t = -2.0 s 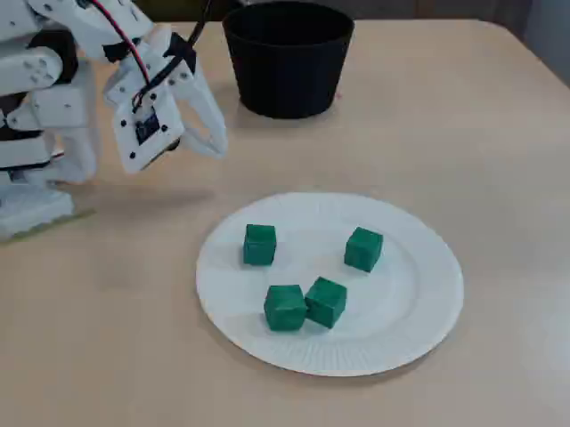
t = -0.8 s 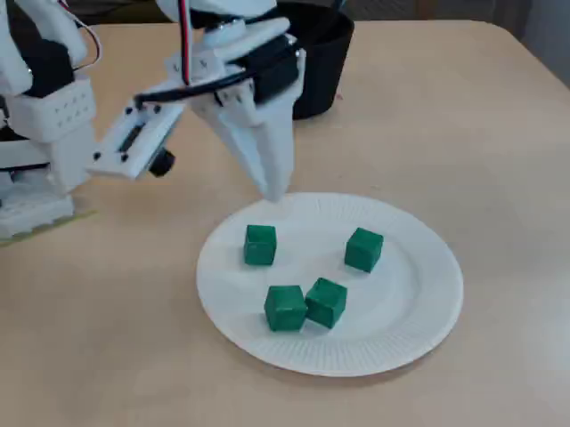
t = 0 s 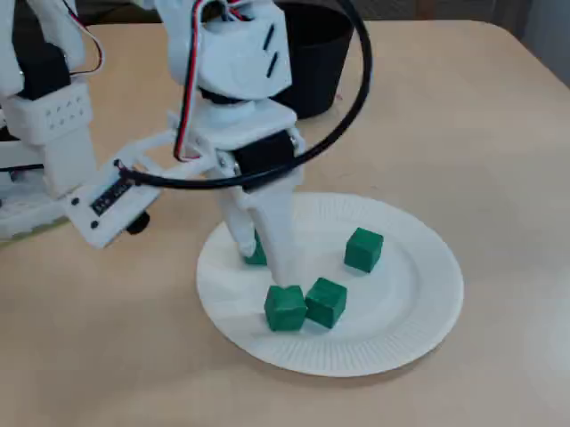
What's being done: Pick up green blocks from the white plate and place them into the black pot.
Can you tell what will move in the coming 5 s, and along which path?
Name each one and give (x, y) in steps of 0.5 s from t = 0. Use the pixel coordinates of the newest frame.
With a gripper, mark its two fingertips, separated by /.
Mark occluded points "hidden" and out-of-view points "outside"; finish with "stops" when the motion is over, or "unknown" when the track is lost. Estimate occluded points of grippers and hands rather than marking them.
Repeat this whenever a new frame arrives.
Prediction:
green block: (285, 308) (285, 308) (312, 287) (334, 270) hidden (301, 1) hidden hidden hidden hidden hidden
gripper: (251, 259)/(281, 286) (266, 287)/(295, 316) (300, 324)/(313, 338) (369, 221)/(390, 221) outside outside (293, 14)/outside (291, 8)/(296, 1) (323, 152)/(324, 152) (291, 256)/(371, 287) (310, 293)/(363, 317)

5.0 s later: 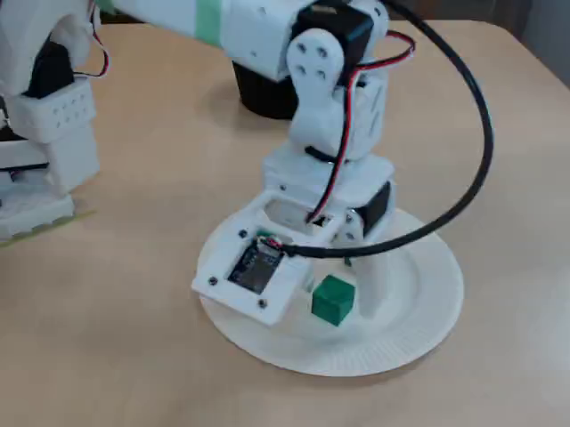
green block: (333, 300) (364, 281) hidden hidden hidden hidden hidden hidden hidden hidden hidden
green block: (363, 249) (363, 249) (363, 249) (363, 249) (363, 249) (363, 249) (363, 249) (363, 249) (363, 249) (363, 249) (350, 246)
gripper: (310, 293)/(363, 317) (338, 298)/(360, 305) outside outside outside outside (348, 30)/(348, 30) (364, 118)/(364, 118) (329, 206)/(366, 209) (327, 234)/(397, 253) (341, 252)/(365, 259)

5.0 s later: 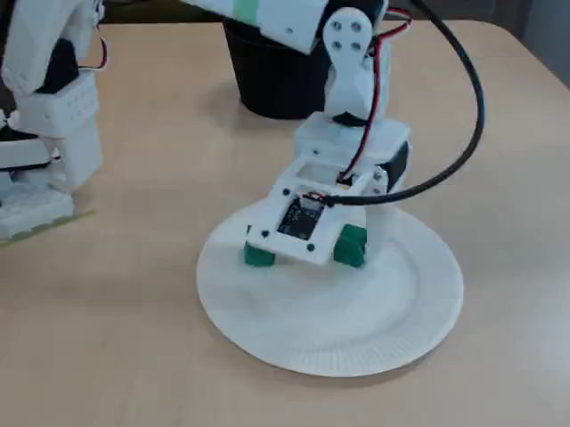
green block: (350, 246) (428, 181) hidden hidden hidden hidden hidden hidden hidden hidden hidden
gripper: (341, 252)/(365, 259) (411, 209)/(434, 208) outside outside (279, 13)/(289, 0) outside (273, 120)/(273, 120) (230, 183)/(259, 181) (229, 216)/(312, 220) (223, 233)/(311, 244) (242, 254)/(274, 259)

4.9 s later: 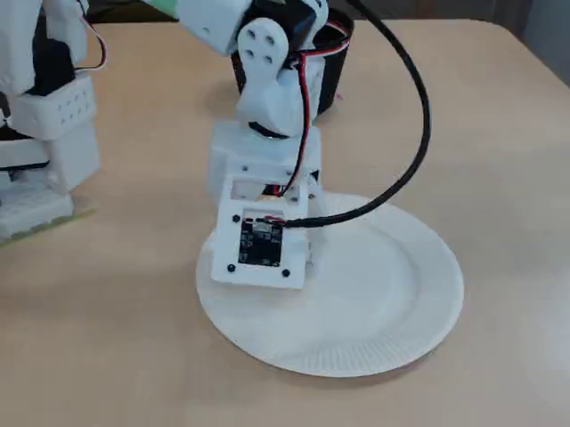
gripper: (231, 250)/(298, 261) (277, 240)/(300, 241) outside outside outside outside outside outside (250, 120)/(250, 120) (243, 149)/(243, 149) (243, 148)/(244, 148)

